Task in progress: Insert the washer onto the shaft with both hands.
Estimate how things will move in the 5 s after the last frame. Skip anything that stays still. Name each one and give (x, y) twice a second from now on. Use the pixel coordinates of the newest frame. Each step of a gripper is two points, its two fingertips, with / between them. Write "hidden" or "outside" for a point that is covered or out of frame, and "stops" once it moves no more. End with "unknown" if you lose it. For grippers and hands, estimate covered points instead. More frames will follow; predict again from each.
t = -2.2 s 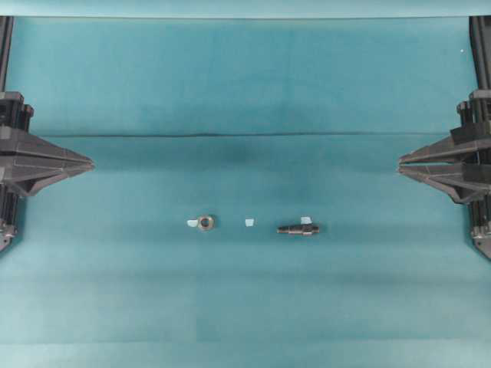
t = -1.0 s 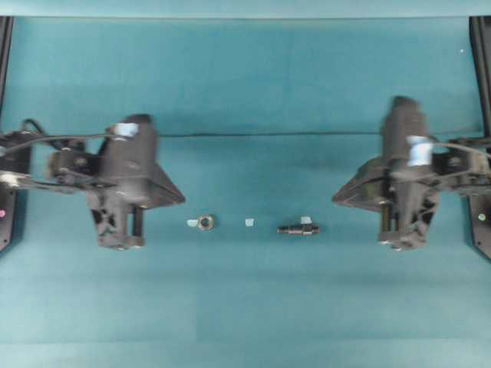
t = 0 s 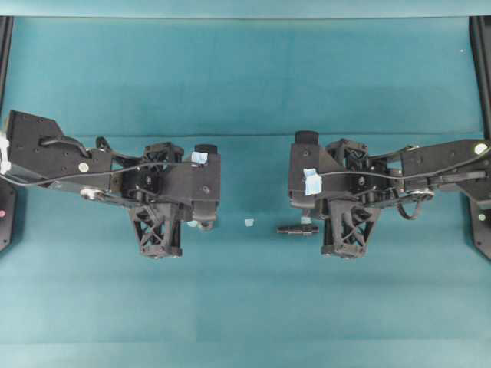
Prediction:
robot's left gripper: (203, 212)/(203, 214) (204, 203)/(204, 226) (209, 204)/(207, 249) (211, 206)/(208, 250) (212, 197)/(211, 240) (212, 198)/(212, 241) (212, 199)/(212, 242) (213, 199)/(212, 242) (213, 203)/(212, 246) stops
robot's right gripper: (306, 210)/(306, 210) (304, 235)/(306, 191) (305, 245)/(305, 196) (304, 252)/(304, 204) (305, 253)/(305, 207) (305, 242)/(307, 197) (306, 243)/(306, 197) (307, 245)/(306, 200) (306, 247)/(305, 202) (306, 253)/(304, 208) (307, 249)/(305, 211)

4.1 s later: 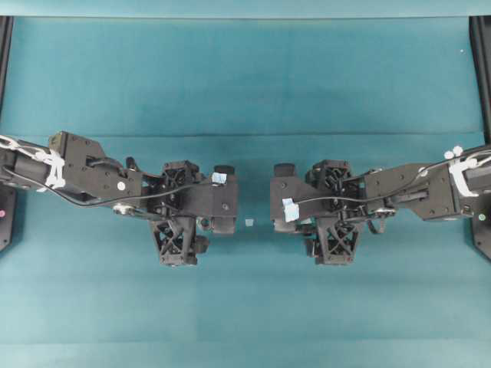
silver metal washer: (206, 222) (206, 222) (206, 222) (206, 222) (206, 222) (206, 222) (206, 222) hidden (209, 212) (218, 209) (227, 209)
dark stepped metal shaft: (298, 229) hidden hidden hidden hidden hidden hidden hidden (293, 214) (288, 214) (289, 218)
robot's left gripper: (213, 203)/(212, 246) (213, 203)/(212, 246) (213, 205)/(212, 244) (212, 216)/(212, 233) (212, 216)/(212, 234) (212, 218)/(211, 235) (213, 218)/(212, 235) (215, 207)/(214, 225) (211, 202)/(211, 221) (219, 197)/(219, 216) (226, 197)/(227, 216)
robot's right gripper: (306, 247)/(305, 202) (306, 253)/(304, 207) (307, 245)/(305, 215) (308, 236)/(308, 231) (308, 234)/(307, 229) (310, 224)/(310, 219) (313, 221)/(312, 216) (315, 215)/(315, 210) (302, 215)/(302, 211) (301, 213)/(301, 208) (303, 220)/(303, 215)

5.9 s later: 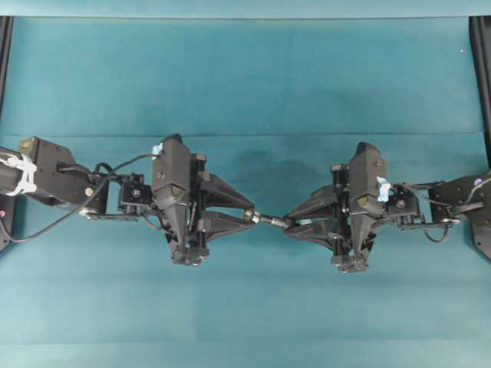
silver metal washer: (252, 216) (256, 219) (262, 221) (268, 223) (273, 224) stops
robot's left gripper: (252, 204)/(253, 223) (255, 208)/(256, 227) (265, 211)/(266, 229) (268, 212)/(269, 231) (275, 217)/(276, 236) (277, 218)/(279, 236) (277, 216)/(280, 237) (273, 205)/(277, 251) (242, 203)/(246, 249) (191, 193)/(190, 242) (184, 191)/(182, 241)

